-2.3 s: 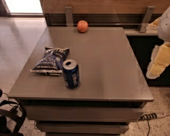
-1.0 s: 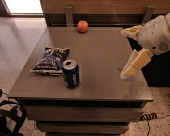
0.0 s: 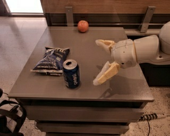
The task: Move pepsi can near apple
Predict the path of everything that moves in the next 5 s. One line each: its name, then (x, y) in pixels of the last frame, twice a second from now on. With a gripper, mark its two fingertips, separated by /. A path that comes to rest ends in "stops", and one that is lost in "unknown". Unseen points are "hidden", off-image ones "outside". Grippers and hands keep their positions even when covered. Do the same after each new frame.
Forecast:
blue pepsi can: (71, 74) (71, 74) (71, 74) (71, 74) (71, 73) (71, 73) (70, 73) (72, 59) (79, 38) (90, 17) (103, 9)
white gripper with yellow fingers: (95, 83)/(97, 42) (87, 88)/(89, 47) (79, 92)/(82, 52) (75, 93)/(77, 55) (70, 87)/(73, 60) (66, 81)/(69, 64) (66, 79)/(69, 64) (68, 65)/(71, 50) (74, 43)/(78, 29) (84, 20)/(88, 9) (97, 10)/(100, 2)

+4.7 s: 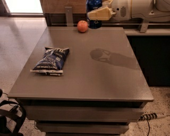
blue pepsi can: (94, 12) (107, 7) (110, 7) (109, 10) (109, 14) (109, 18) (107, 23) (105, 26) (101, 28) (100, 28) (100, 28)
white gripper with yellow fingers: (88, 15)/(92, 5) (101, 8)/(104, 1) (104, 6)/(108, 0) (103, 9)/(107, 3) (103, 14)/(107, 8) (103, 19)/(107, 13) (102, 24)/(106, 19) (100, 26)/(104, 21) (96, 28)/(100, 23) (95, 29)/(99, 24) (95, 29)/(99, 25)

